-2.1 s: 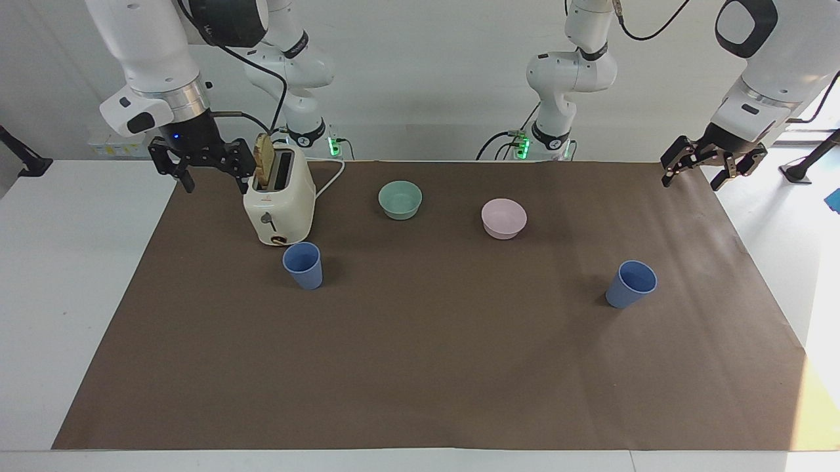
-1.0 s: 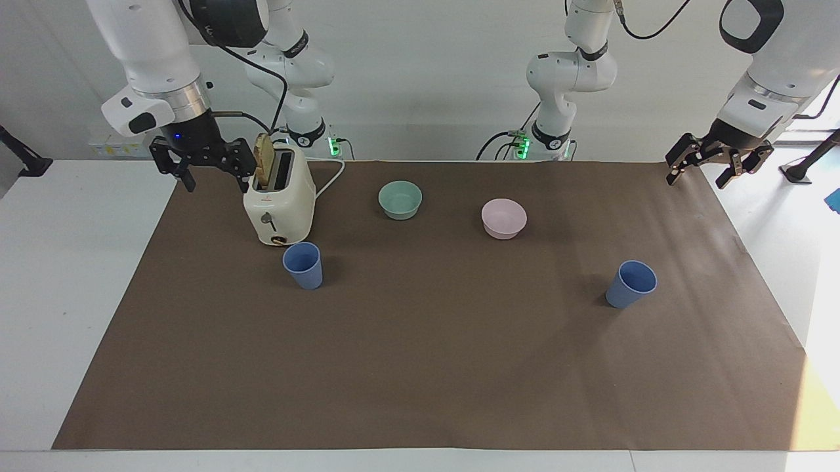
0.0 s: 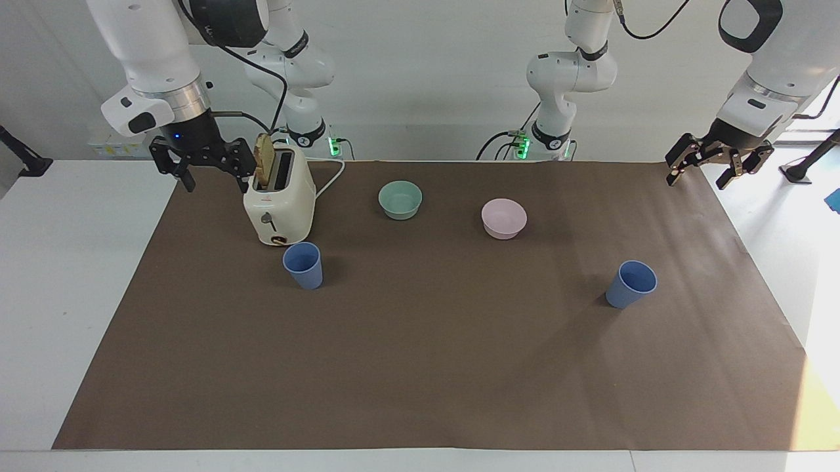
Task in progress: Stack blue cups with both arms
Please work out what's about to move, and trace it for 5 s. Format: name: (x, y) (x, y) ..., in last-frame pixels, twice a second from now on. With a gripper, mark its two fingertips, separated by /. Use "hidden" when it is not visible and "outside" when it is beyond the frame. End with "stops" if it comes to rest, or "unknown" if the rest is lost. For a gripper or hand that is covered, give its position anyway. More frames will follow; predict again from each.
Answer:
robot's left gripper: (673, 182)/(720, 185) (675, 183)/(722, 186) (675, 183)/(722, 186) (674, 184)/(720, 187) (673, 185)/(720, 188) (675, 187)/(722, 190) (673, 195)/(720, 198) (670, 237)/(715, 241) (658, 268)/(700, 272) (639, 278)/(671, 282) (647, 285)/(648, 285)

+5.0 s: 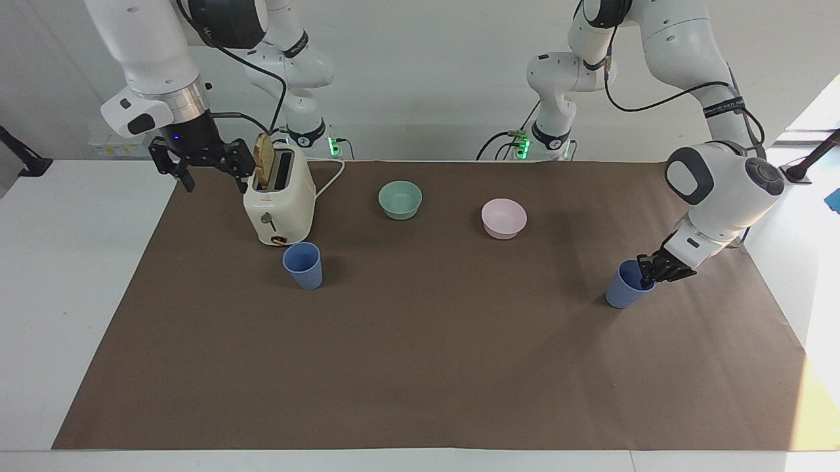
blue cup: (631, 285) (615, 282) (544, 281) (495, 274) (458, 268) (451, 270) stops
robot's left gripper: (647, 285)/(648, 285) (637, 282)/(638, 282) (560, 281)/(562, 281) (495, 272)/(496, 272) (465, 267)/(467, 267) (459, 268)/(481, 267) (514, 239)/(552, 239) (606, 212)/(650, 215) (656, 187)/(703, 192) stops
robot's right gripper: (193, 188)/(242, 190) (193, 188)/(242, 190) (193, 187)/(242, 189) (193, 187)/(242, 189) (193, 187)/(242, 189) (193, 188)/(242, 189) (210, 217)/(256, 217) (246, 256)/(288, 254) (255, 260)/(294, 258) (259, 260)/(297, 257) (270, 262)/(292, 260)

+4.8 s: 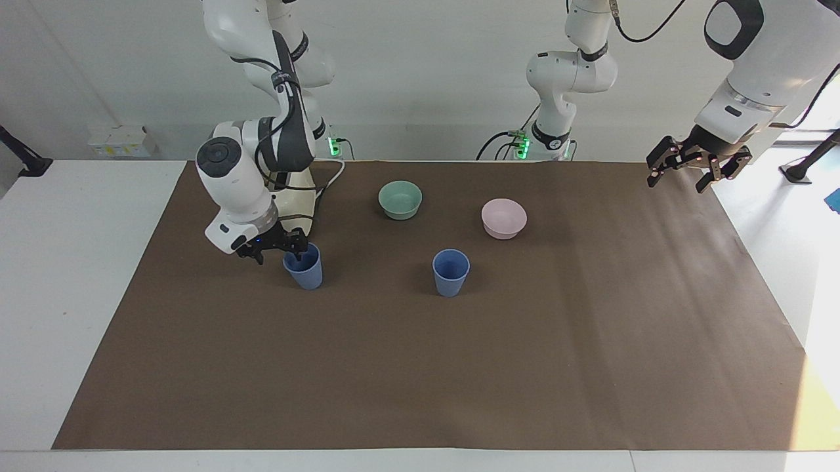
blue cup: (303, 265) (303, 265) (308, 266) (377, 241) (418, 231) (450, 239) (459, 251) (455, 254) (453, 269) stops
robot's right gripper: (263, 261)/(297, 258) (277, 263)/(288, 262) (297, 261)/(300, 261) (353, 231)/(355, 231) (419, 219)/(422, 219) (438, 230)/(440, 230) (438, 243)/(441, 244) (435, 245)/(437, 245) (427, 252)/(438, 253) (403, 246)/(442, 250) (315, 215)/(361, 221)

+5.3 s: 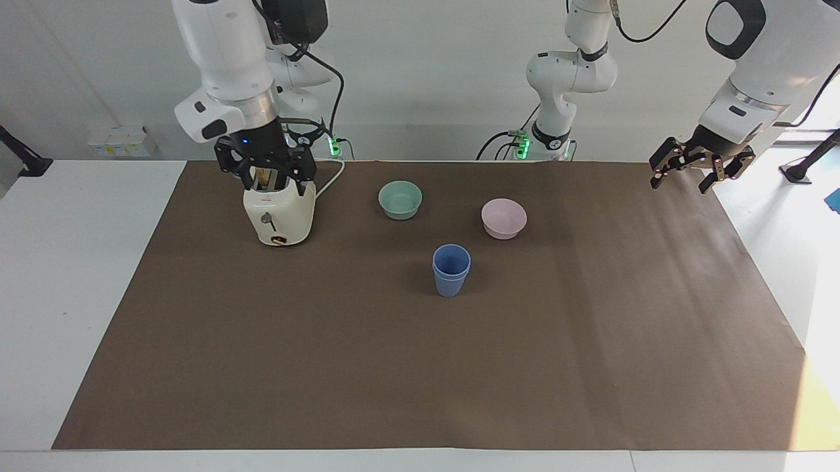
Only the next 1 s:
robot's right gripper: (251, 187)/(300, 192) (193, 166)/(242, 170) (201, 179)/(249, 182)

